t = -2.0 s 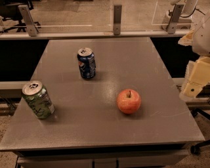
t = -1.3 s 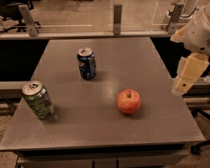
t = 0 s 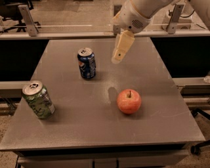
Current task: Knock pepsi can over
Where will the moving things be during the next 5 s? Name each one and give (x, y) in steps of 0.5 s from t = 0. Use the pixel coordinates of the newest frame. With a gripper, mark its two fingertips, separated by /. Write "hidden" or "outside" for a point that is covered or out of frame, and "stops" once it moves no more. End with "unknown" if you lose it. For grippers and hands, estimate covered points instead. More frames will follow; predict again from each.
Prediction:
robot gripper with yellow fingers: (115, 62)/(112, 21) (108, 72)/(107, 32) (102, 71)/(106, 30) (99, 72)/(103, 33) (94, 72)/(99, 37) (89, 73)/(94, 42) (84, 73)/(89, 47) (86, 80)/(90, 44) (83, 77)/(87, 49) (80, 71)/(85, 52) (80, 68)/(85, 51)

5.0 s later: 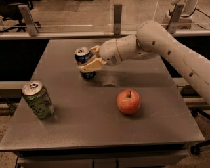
blue Pepsi can: (86, 63) (94, 56) (98, 54) (100, 55) (104, 58) (107, 61) (107, 64) (107, 65) stops
robot gripper with yellow fingers: (80, 68)/(85, 51) (87, 62)/(90, 46) (92, 61)/(94, 45) (95, 63)/(96, 47) (100, 66)/(101, 50) (104, 70)/(105, 54) (103, 73)/(104, 57) (103, 74)/(104, 57) (103, 77)/(104, 54) (103, 79)/(104, 49) (103, 75)/(103, 45)

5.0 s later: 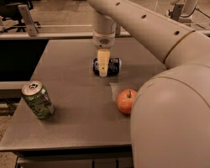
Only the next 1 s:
robot gripper with yellow fingers: (103, 75)/(103, 45) (110, 73)/(110, 43) (118, 71)/(116, 41)

